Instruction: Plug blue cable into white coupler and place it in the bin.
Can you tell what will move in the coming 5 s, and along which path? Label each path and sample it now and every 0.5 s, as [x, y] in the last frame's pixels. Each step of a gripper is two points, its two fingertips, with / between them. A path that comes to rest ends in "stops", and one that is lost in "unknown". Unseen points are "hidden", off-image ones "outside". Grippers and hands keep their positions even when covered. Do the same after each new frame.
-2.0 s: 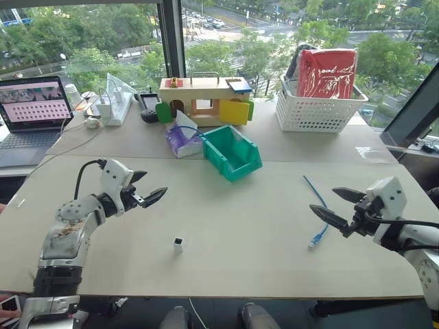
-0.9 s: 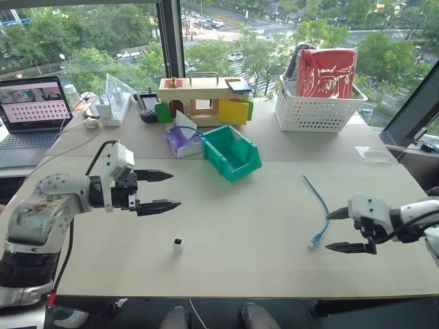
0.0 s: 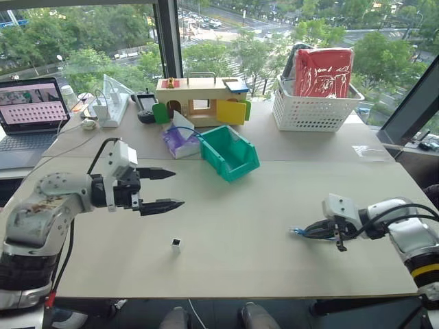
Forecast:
blue ethernet cable: [327, 230] [271, 207] [250, 210] [250, 210] [255, 203] [271, 196] [276, 197] [281, 199] [288, 198] [290, 198] [295, 186]
left gripper: [176, 173]/[185, 202] [188, 180]/[195, 209] [210, 195]/[212, 224] [215, 195]/[217, 221] [224, 198]/[226, 213] [239, 201]/[240, 207] [248, 202]/[249, 209] [257, 204]/[258, 211] [263, 206]/[263, 213] [263, 208]/[263, 214] [227, 183]/[238, 196]
right gripper: [304, 230]/[302, 235] [244, 206]/[242, 213] [235, 200]/[232, 218] [265, 186]/[254, 210] [262, 192]/[256, 204] [257, 199]/[254, 201] [255, 198]/[257, 207] [253, 196]/[259, 214] [256, 198]/[263, 215] [259, 202]/[263, 212] [264, 192]/[266, 199]

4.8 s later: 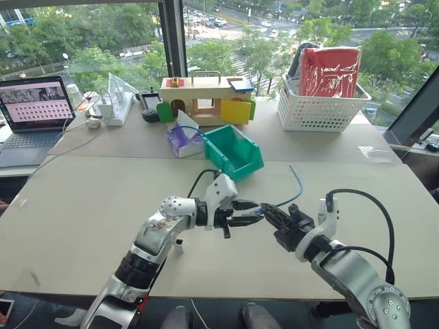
blue ethernet cable: [291, 197] [301, 169] [281, 159] [278, 157] [288, 155] [288, 164] [272, 182] [270, 182] [267, 182] [264, 182] [253, 180]
white coupler: [178, 245] [178, 245] [178, 245] [178, 245] [178, 246] [194, 240] [229, 229] [233, 228] [236, 227] stops
left gripper: [260, 204]/[264, 217] [178, 151]/[198, 166] [148, 206]/[174, 220] [156, 229]/[185, 241] [167, 240]/[187, 245] [192, 240]/[202, 243] [230, 230]/[235, 236] [234, 229]/[239, 235] [237, 227]/[243, 233] stops
right gripper: [260, 204]/[263, 210] [269, 175]/[271, 182] [256, 165]/[256, 172] [253, 164]/[254, 170] [261, 163]/[262, 169] [260, 178]/[262, 184] [246, 209]/[247, 215] [244, 209]/[246, 216] [242, 210]/[244, 216] [241, 210]/[244, 216] [237, 211]/[241, 217]

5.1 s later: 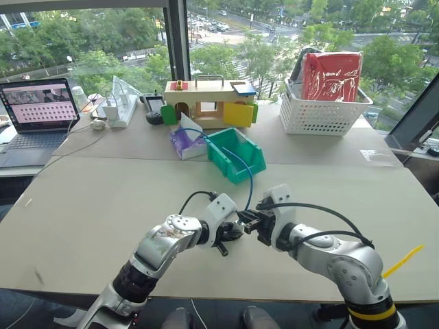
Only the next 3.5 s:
blue ethernet cable: [250, 180] [254, 182] [255, 184] [253, 187] [268, 195] [302, 124] [263, 130] [230, 143]
white coupler: [237, 228] [239, 230] [238, 232] [239, 234] [244, 236] [265, 167] [251, 162] [235, 166]
left gripper: [238, 228]/[244, 234] [240, 231]/[245, 237] [239, 233]/[244, 238] [239, 235]/[244, 241] [234, 230]/[246, 241] [231, 228]/[248, 247] [207, 210]/[227, 228] [194, 197]/[215, 214]
right gripper: [237, 212]/[240, 217] [240, 215]/[242, 220] [240, 216]/[242, 222] [239, 220]/[242, 225] [249, 224]/[252, 229] [273, 153]/[275, 159] [252, 139]/[253, 143] [239, 138]/[237, 143]

